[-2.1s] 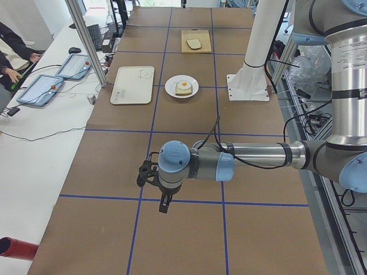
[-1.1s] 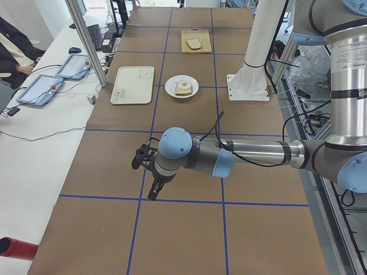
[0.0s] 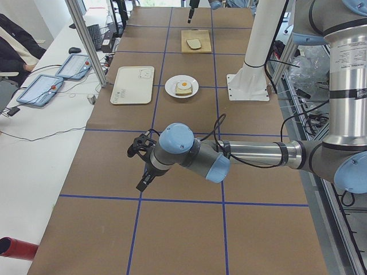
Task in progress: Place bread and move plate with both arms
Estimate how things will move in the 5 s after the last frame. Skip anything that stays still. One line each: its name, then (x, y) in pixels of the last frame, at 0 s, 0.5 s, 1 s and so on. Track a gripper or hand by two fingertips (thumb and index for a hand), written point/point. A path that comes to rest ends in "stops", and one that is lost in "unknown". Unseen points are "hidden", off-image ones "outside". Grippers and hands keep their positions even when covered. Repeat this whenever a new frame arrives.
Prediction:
plain bread slice: (194, 44) (194, 44) (194, 44) (194, 44) (194, 44) (194, 44) (193, 43) (191, 41) (190, 40) (186, 38) (181, 40)
robot's right gripper: (188, 24)/(189, 22) (190, 36)/(191, 33) (192, 39)/(193, 36) (194, 41)/(194, 38) (194, 42)/(194, 40) (194, 42)/(194, 41) (194, 41)/(194, 41) (194, 39)/(194, 39) (192, 35)/(192, 34) (188, 29)/(188, 29) (182, 29)/(182, 29)

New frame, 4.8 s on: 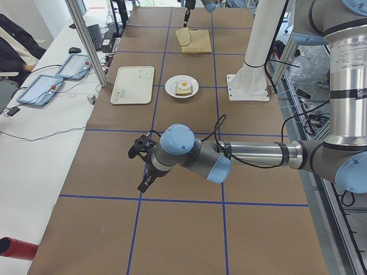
plain bread slice: (183, 37) (177, 46) (176, 57) (179, 69) (183, 82) stops
robot's left gripper: (142, 187)/(156, 169) (143, 188)/(156, 170) (142, 187)/(155, 169) (142, 187)/(155, 169) (143, 185)/(156, 167) (142, 181)/(156, 164) (147, 155)/(159, 140) (165, 127)/(169, 110) (181, 110)/(181, 96) (188, 100)/(187, 89) (187, 99)/(187, 92)
robot's right gripper: (184, 28)/(184, 28) (177, 34)/(177, 34) (178, 53)/(178, 53) (185, 71)/(185, 71) (185, 75)/(185, 75) (173, 66)/(174, 64) (162, 47)/(163, 42) (167, 22)/(166, 17) (180, 12)/(179, 8) stops

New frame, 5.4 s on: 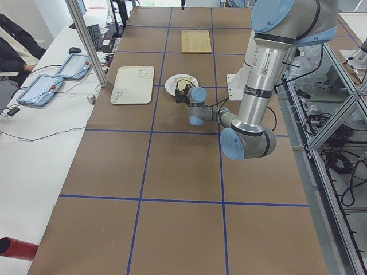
plain bread slice: (183, 84) (183, 83) (183, 83) (174, 76) (161, 67) (132, 72) (129, 76) (129, 78) stops
white round plate: (182, 85) (182, 85) (182, 84) (174, 78) (163, 69) (137, 75) (133, 78) stops
toast with fried egg: (183, 87) (183, 86) (183, 86) (175, 79) (164, 71) (137, 76) (133, 79) (133, 81) stops
hand on the left: (33, 66)/(35, 68) (33, 66)/(35, 68) (33, 66)/(35, 68) (33, 66)/(35, 68) (33, 66)/(35, 68) (32, 66)/(33, 69) (30, 67)/(33, 70) (26, 65)/(30, 68) (20, 60)/(25, 64) (16, 56)/(22, 60) (21, 54)/(26, 59)
hand on the right: outside outside outside outside outside (42, 57)/(40, 60) (41, 57)/(38, 61) (36, 50)/(34, 53) (26, 34)/(27, 34) (18, 22)/(22, 20) (17, 28)/(21, 28)
robot's left gripper: (186, 99)/(186, 93) (185, 98)/(185, 94) (184, 95)/(184, 93) (183, 87)/(183, 86) (169, 78)/(169, 77) (144, 79)/(144, 78) (139, 83)/(138, 82) (145, 82)/(143, 78) (153, 88)/(149, 75) (153, 110)/(156, 97) (139, 148)/(149, 135)

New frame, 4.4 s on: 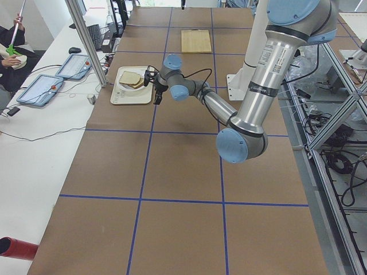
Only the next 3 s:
hand on the left: (15, 56)/(21, 61) (20, 55)/(25, 59) (25, 53)/(29, 58) (27, 51)/(32, 56) (29, 49)/(34, 53) stops
hand on the right: (18, 21)/(22, 18) (17, 27)/(21, 26) (16, 33)/(20, 34) (22, 39)/(26, 43) (30, 46)/(35, 51) (34, 51)/(37, 56) (36, 55)/(38, 59)
robot's left gripper: (154, 103)/(156, 91) (141, 140)/(150, 128) (142, 174)/(152, 157) (154, 189)/(162, 170) (161, 197)/(168, 177) stops

